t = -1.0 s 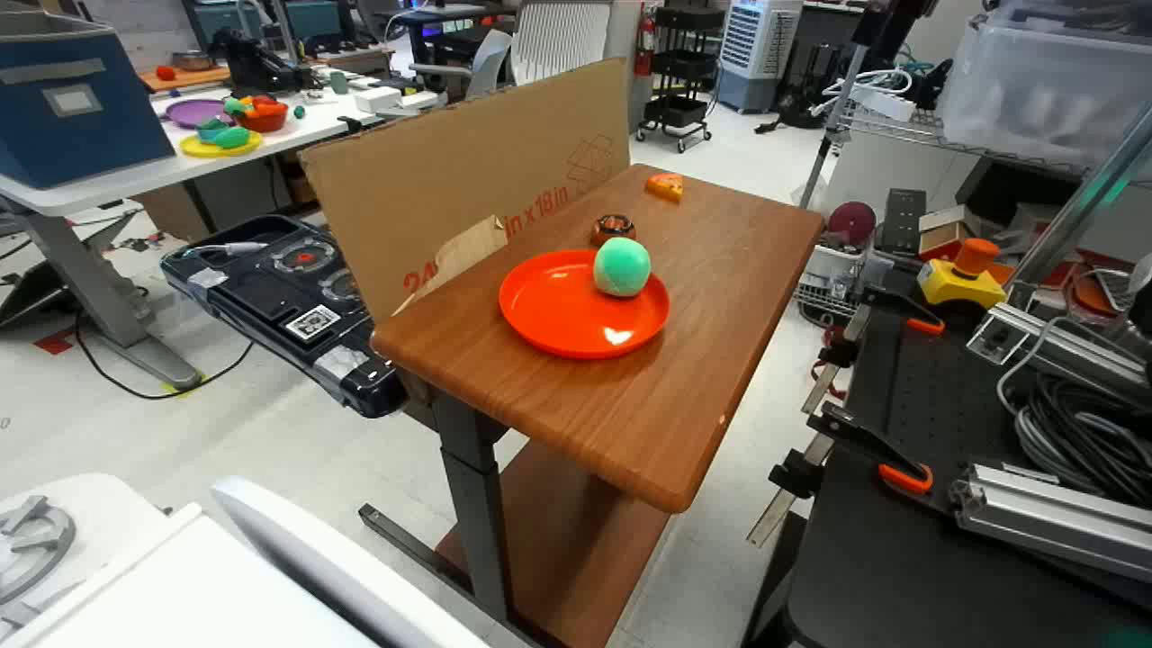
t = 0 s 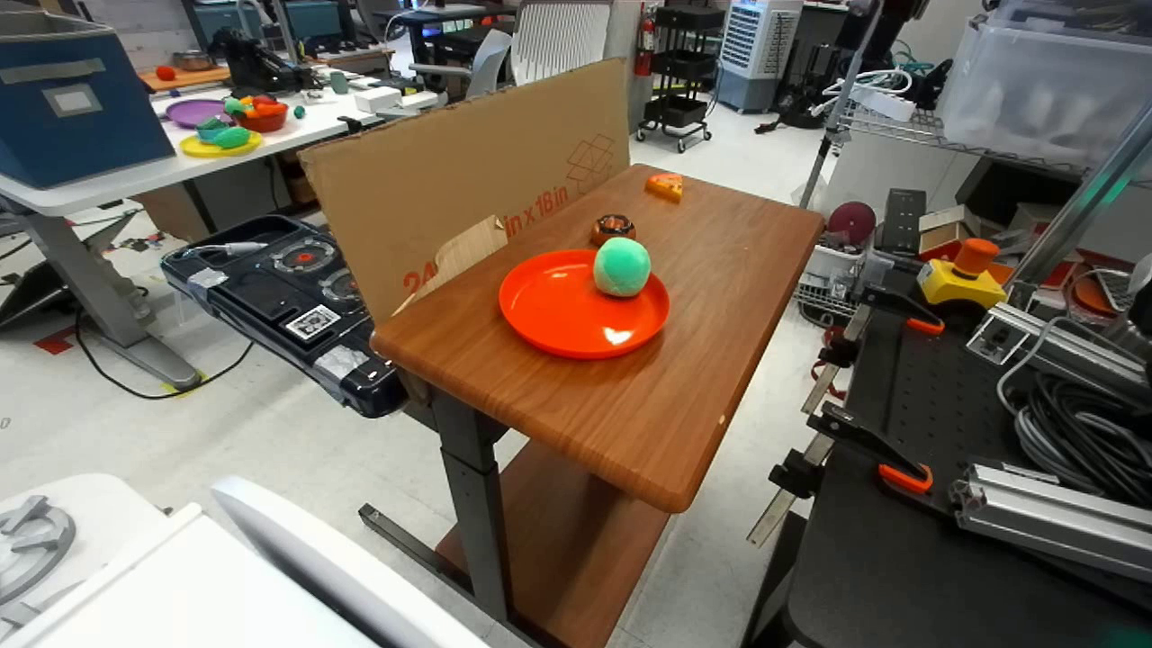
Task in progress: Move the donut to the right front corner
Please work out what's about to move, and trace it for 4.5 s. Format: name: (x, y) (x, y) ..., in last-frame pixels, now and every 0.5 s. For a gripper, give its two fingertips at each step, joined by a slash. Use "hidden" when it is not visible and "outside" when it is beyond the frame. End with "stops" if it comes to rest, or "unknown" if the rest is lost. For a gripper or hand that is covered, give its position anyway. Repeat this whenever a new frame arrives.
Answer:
brown chocolate donut: (614, 230) (614, 230) (614, 230) (614, 230) (614, 230) (619, 229) (677, 199) (725, 183) (744, 199) (754, 207)
gripper: (872, 60)/(848, 49) (778, 83)/(738, 84) (697, 141)/(651, 156) (654, 182)/(608, 199) (643, 213)/(598, 236) (636, 227)/(604, 243) (682, 199)/(651, 216) (756, 177)/(722, 189) (773, 201)/(738, 214) (780, 196)/(731, 215)

